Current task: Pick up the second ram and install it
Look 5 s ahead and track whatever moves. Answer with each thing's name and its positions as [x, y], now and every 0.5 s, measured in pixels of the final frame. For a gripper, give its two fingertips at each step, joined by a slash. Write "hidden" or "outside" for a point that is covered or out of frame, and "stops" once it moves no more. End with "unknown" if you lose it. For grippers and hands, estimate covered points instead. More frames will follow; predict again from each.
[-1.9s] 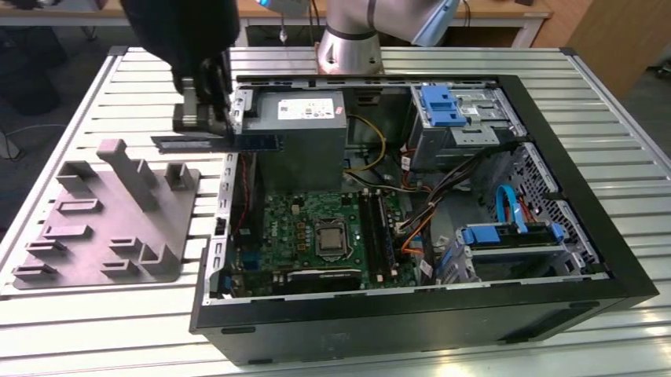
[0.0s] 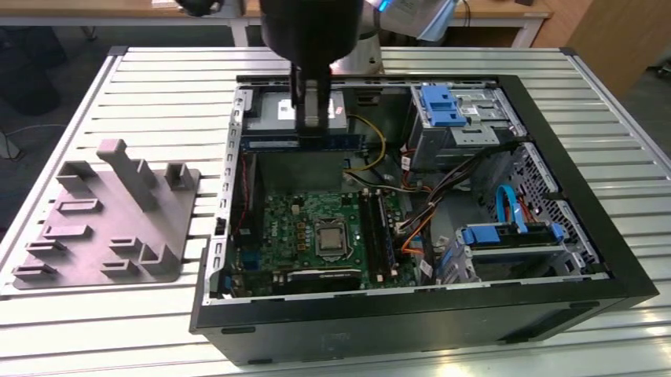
blue RAM stick: [302, 142] [314, 148] [325, 153] [334, 160] [338, 168] [342, 175] [346, 180] [350, 185] [354, 191] stops
gripper: [306, 147]/[307, 150] [323, 151]/[323, 153] [336, 155]/[336, 158] [343, 161]/[343, 164] [345, 171]/[345, 173] [353, 176]/[354, 179] [362, 181]/[363, 184] [363, 187]/[363, 189] [363, 192]/[363, 195] [362, 197]/[363, 200] [362, 198]/[362, 201]

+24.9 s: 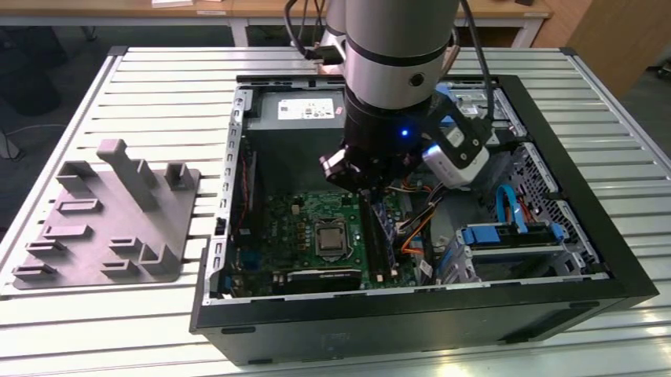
blue RAM stick: [372, 198] [373, 198] [373, 199] [373, 199] [373, 199] [374, 200] [375, 201] [376, 204] [376, 209] [376, 212] [376, 215]
gripper: [377, 200]/[374, 201] [377, 201]/[374, 202] [377, 201]/[374, 202] [377, 201]/[375, 202] [378, 201]/[375, 202] [378, 202]/[375, 202] [378, 202]/[375, 203] [378, 204]/[376, 204] [378, 208]/[375, 209] [378, 212]/[375, 212] [378, 214]/[375, 214]

